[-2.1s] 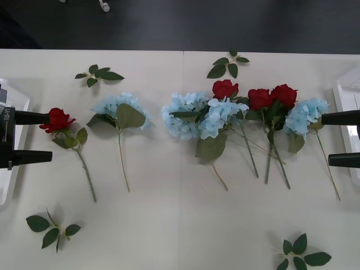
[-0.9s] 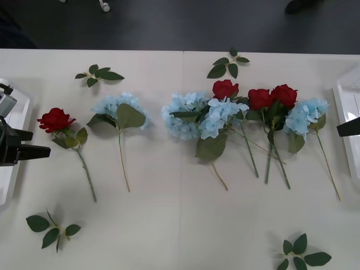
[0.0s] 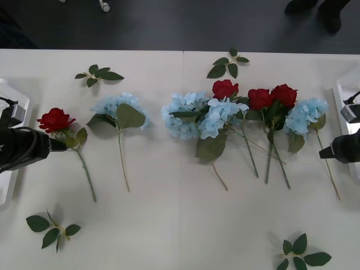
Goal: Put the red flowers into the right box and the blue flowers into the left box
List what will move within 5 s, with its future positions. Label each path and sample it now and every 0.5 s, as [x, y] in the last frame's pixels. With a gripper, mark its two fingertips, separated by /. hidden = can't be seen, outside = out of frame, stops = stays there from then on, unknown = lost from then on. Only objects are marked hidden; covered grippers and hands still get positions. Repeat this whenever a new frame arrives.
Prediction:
red rose: [67, 143] [67, 143] [67, 143] [67, 143] [67, 142] [72, 134] [68, 107] [65, 81] [63, 59] [79, 59] [110, 52]
blue hydrangea: [310, 136] [310, 136] [310, 136] [310, 136] [309, 136] [306, 136] [318, 106] [321, 100] [316, 111] [308, 117] [286, 129]
robot's left gripper: [62, 148]/[33, 159] [76, 144]/[45, 157] [83, 139]/[55, 153] [90, 149]/[62, 161] [82, 154]/[71, 159] [78, 153]/[78, 153] [83, 124]/[83, 124] [80, 108]/[79, 108] [86, 102]/[86, 102] [105, 108]/[105, 108] [143, 103]/[143, 102]
robot's right gripper: [323, 155]/[355, 151] [314, 153]/[344, 150] [313, 159]/[342, 154] [307, 158]/[336, 151] [315, 157]/[325, 154] [321, 160]/[321, 160] [343, 129]/[343, 129] outside [359, 127]/[359, 127] [355, 130]/[355, 130] [340, 130]/[348, 111]

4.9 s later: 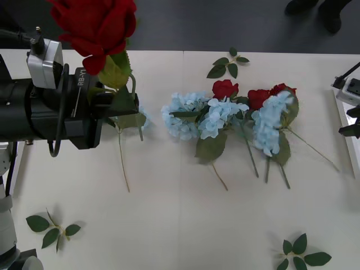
red rose: [104, 52] [149, 55] [150, 55] [149, 55] [149, 55] [147, 55] [140, 58] [148, 59] [205, 51] [321, 45] hidden
robot's left gripper: [137, 103]/[137, 103] [170, 105]/[170, 105] [171, 105]/[171, 104] [171, 105]/[171, 104] [171, 105]/[171, 104] [171, 105]/[171, 104] [171, 105]/[171, 104] [171, 107]/[171, 101] [171, 130]/[170, 82] stops
robot's right gripper: [343, 130]/[349, 115] [335, 115]/[345, 93] [351, 105]/[352, 76] [255, 143]/[265, 120] [175, 135]/[191, 116] [149, 129]/[167, 112] [161, 118]/[165, 116] [161, 119]/[162, 119] [178, 117]/[178, 117] [272, 104]/[273, 103] [359, 106]/[359, 106]

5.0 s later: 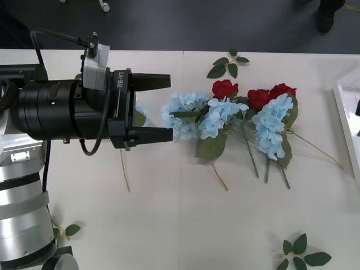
blue hydrangea: [120, 127] [120, 127] [120, 127] [120, 127] [120, 127] [120, 127] [120, 127] [124, 126] [111, 105] [29, 98] hidden
robot's left gripper: [171, 131]/[169, 83] [139, 116]/[129, 88] [112, 116]/[87, 100] [115, 128]/[83, 129] [123, 144]/[92, 146] [141, 145]/[113, 150] [141, 147]/[115, 151] [129, 153]/[128, 153] [115, 133]/[115, 133] [28, 115]/[28, 115] outside
robot's right gripper: [359, 106]/[359, 106] outside outside outside outside outside outside [338, 151]/[350, 133] [310, 150]/[320, 132] [308, 153]/[318, 137] [312, 147]/[315, 142]

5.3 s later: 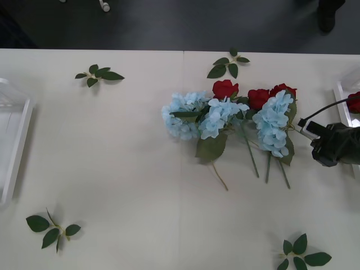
blue hydrangea: [286, 128] [303, 87] [306, 58] [274, 54] [189, 83] [152, 90] [138, 95] [127, 99] [119, 88] [117, 83] [117, 82]
robot's left gripper: outside outside outside [44, 104]/[18, 111] [80, 116]/[68, 107] [92, 141]/[92, 113] [96, 154]/[101, 125] [124, 164]/[128, 138] [134, 170]/[137, 146] [152, 175]/[155, 151] [159, 164]/[159, 159]
robot's right gripper: [314, 144]/[314, 144] [320, 120]/[320, 120] [324, 96]/[324, 96] [259, 97]/[259, 97] [187, 123]/[187, 122] [156, 132]/[156, 131] [146, 141]/[146, 140] [148, 149]/[148, 149] [137, 139]/[137, 139] [139, 134]/[139, 134] [139, 133]/[139, 133]

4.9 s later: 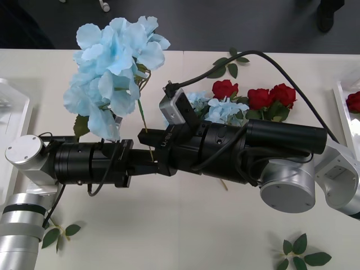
blue hydrangea: [117, 84] [116, 76] [115, 69] [93, 62] [22, 93] hidden hidden hidden hidden hidden hidden
robot's left gripper: [159, 166]/[159, 157] [159, 161]/[159, 161] [159, 160]/[159, 160] [153, 151]/[153, 151] [78, 138]/[78, 138] outside outside outside outside outside outside
robot's right gripper: [139, 133]/[139, 133] [139, 133]/[139, 133] [132, 144]/[146, 124] [127, 150]/[150, 119] [138, 143]/[162, 114] [223, 134]/[243, 116] [277, 142]/[305, 134] [298, 137]/[330, 131] [291, 131]/[322, 132] [296, 123]/[326, 135] [285, 117]/[312, 130]

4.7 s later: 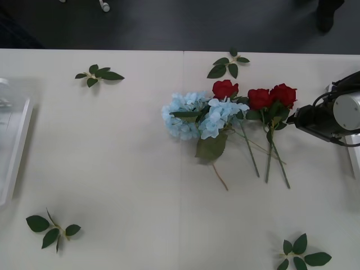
red rose: [279, 120] [279, 120] [278, 121] [276, 122] [278, 119] [294, 102] [309, 86] [328, 73] [337, 69] [346, 62] [347, 62]
red rose: [265, 124] [265, 124] [265, 125] [264, 125] [266, 124] [275, 118] [285, 113] [295, 117] [307, 125] [333, 145] [327, 139]
robot's left gripper: outside outside outside outside [7, 163]/[5, 129] [30, 163]/[27, 124] [33, 159]/[30, 120] [40, 162]/[38, 123] stops
robot's right gripper: [290, 122]/[319, 134] [284, 121]/[311, 133] [271, 125]/[298, 136] [268, 126]/[295, 134] [272, 130]/[276, 131] [280, 125]/[280, 125] [308, 94]/[308, 94] [329, 80]/[329, 80] [339, 80]/[339, 80] [352, 78]/[352, 78] [352, 78]/[352, 78]

